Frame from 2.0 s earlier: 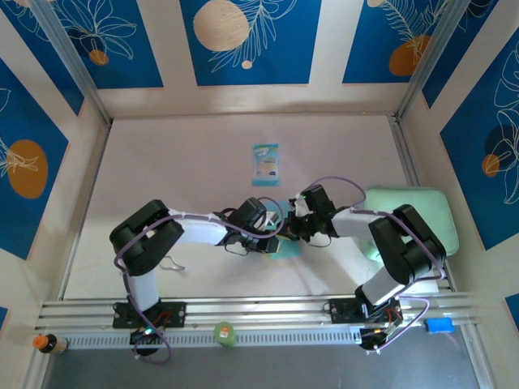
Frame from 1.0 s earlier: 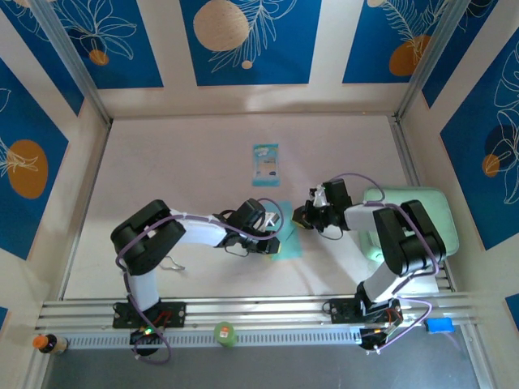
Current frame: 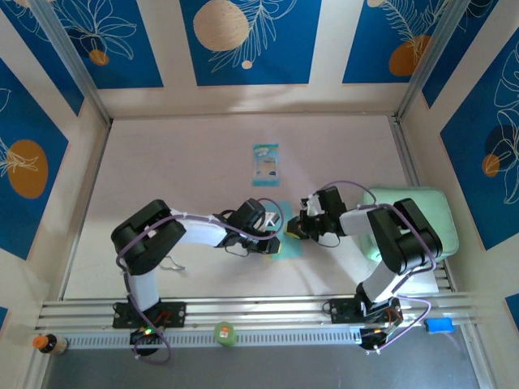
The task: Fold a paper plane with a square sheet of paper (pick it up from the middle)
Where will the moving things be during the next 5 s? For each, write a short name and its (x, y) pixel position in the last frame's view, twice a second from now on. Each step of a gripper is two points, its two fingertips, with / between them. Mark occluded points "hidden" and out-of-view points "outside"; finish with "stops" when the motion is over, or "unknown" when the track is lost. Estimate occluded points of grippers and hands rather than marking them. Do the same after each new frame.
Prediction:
robot's left gripper: (278, 251)/(279, 251) (279, 251)/(279, 251) (279, 251)/(279, 251) (275, 250)/(278, 250) (277, 231)/(277, 231) (281, 245)/(282, 245) (282, 247)/(283, 247) (275, 254)/(276, 254) (271, 257)/(272, 257) (275, 248)/(275, 248) (274, 249)/(275, 249)
robot's right gripper: (286, 231)/(286, 231) (292, 226)/(292, 226) (288, 219)/(289, 219) (286, 233)/(286, 233) (286, 232)/(286, 232) (286, 232)/(286, 232) (286, 232)/(286, 232) (286, 232)/(286, 232) (286, 232)/(286, 232) (286, 232)/(286, 232) (280, 239)/(280, 239)

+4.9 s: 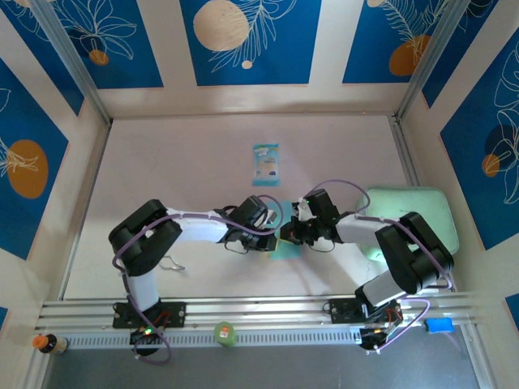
robot's left gripper: (274, 249)/(275, 249) (275, 248)/(275, 248) (275, 248)/(276, 248) (274, 248)/(275, 249) (273, 235)/(276, 235) (272, 240)/(273, 240) (273, 240)/(273, 240) (273, 240)/(273, 240) (273, 240)/(273, 240) (270, 238)/(273, 238) (251, 223)/(255, 224)
robot's right gripper: (280, 236)/(280, 237) (285, 235)/(285, 235) (294, 223)/(295, 223) (298, 215)/(299, 216) (291, 242)/(298, 245) (289, 251)/(297, 255) (287, 247)/(295, 251) (286, 231)/(293, 236) (287, 229)/(291, 232) (290, 228)/(290, 228) (292, 215)/(292, 215)

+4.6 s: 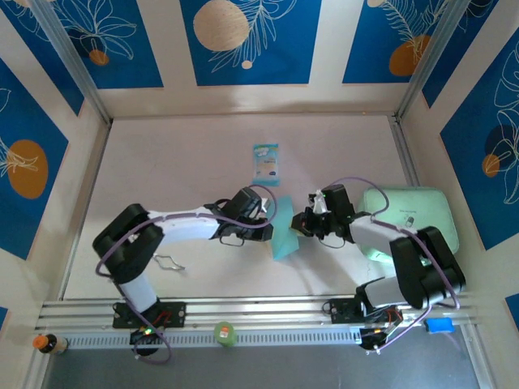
light blue paper sheet: (283, 228) (287, 226) (291, 224) (292, 223) (281, 225) (269, 227) stops
robot's left gripper: (267, 234)/(271, 235) (246, 222)/(250, 223) (220, 210)/(238, 212) (195, 210)/(224, 208) (179, 215)/(208, 209) (186, 220)/(215, 216) (220, 225)/(243, 224) (239, 231)/(256, 228) (245, 236)/(258, 233) stops
robot's right gripper: (291, 226)/(291, 226) (293, 213)/(293, 213) (301, 217)/(301, 217) (295, 217)/(295, 217) (275, 223)/(275, 223) (255, 222)/(264, 221) (277, 226)/(279, 227) (273, 231)/(274, 232) (277, 233)/(277, 233) stops

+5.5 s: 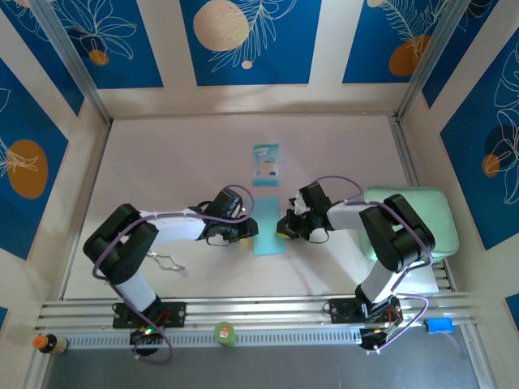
robot's right gripper: (277, 233)/(277, 233) (277, 233)/(277, 233) (277, 233)/(277, 233) (277, 233)/(277, 233) (277, 233)/(277, 233) (277, 233)/(277, 233) (275, 225)/(281, 227) (276, 223)/(283, 223) (260, 255)/(268, 243) (254, 259)/(261, 244) (256, 251)/(261, 242)

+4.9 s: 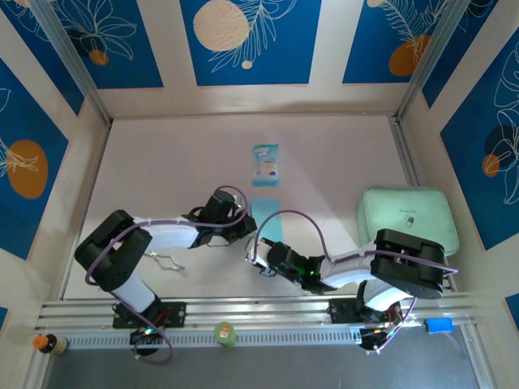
robot's left gripper: (256, 227)/(256, 227) (255, 228)/(255, 227) (254, 227)/(255, 227) (251, 229)/(254, 228) (233, 220)/(247, 214) (249, 211)/(254, 210) (259, 219)/(262, 218) stops
robot's right gripper: (256, 252)/(260, 242) (257, 247)/(260, 242) (259, 247)/(261, 242) (261, 242)/(262, 242) (265, 243)/(265, 242) (258, 245)/(258, 245) (258, 249)/(258, 249) (261, 246)/(261, 245) (265, 240)/(265, 240) (270, 239)/(270, 239) (271, 238)/(271, 238)

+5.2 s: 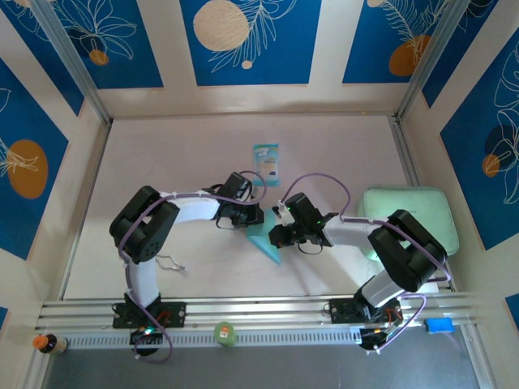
robot's left gripper: (259, 222)/(262, 222) (259, 222)/(262, 222) (259, 222)/(262, 222) (259, 222)/(262, 221) (256, 209)/(260, 208) (256, 232)/(256, 232) (264, 235)/(264, 235) (262, 238)/(263, 238) (260, 241)/(260, 241) stops

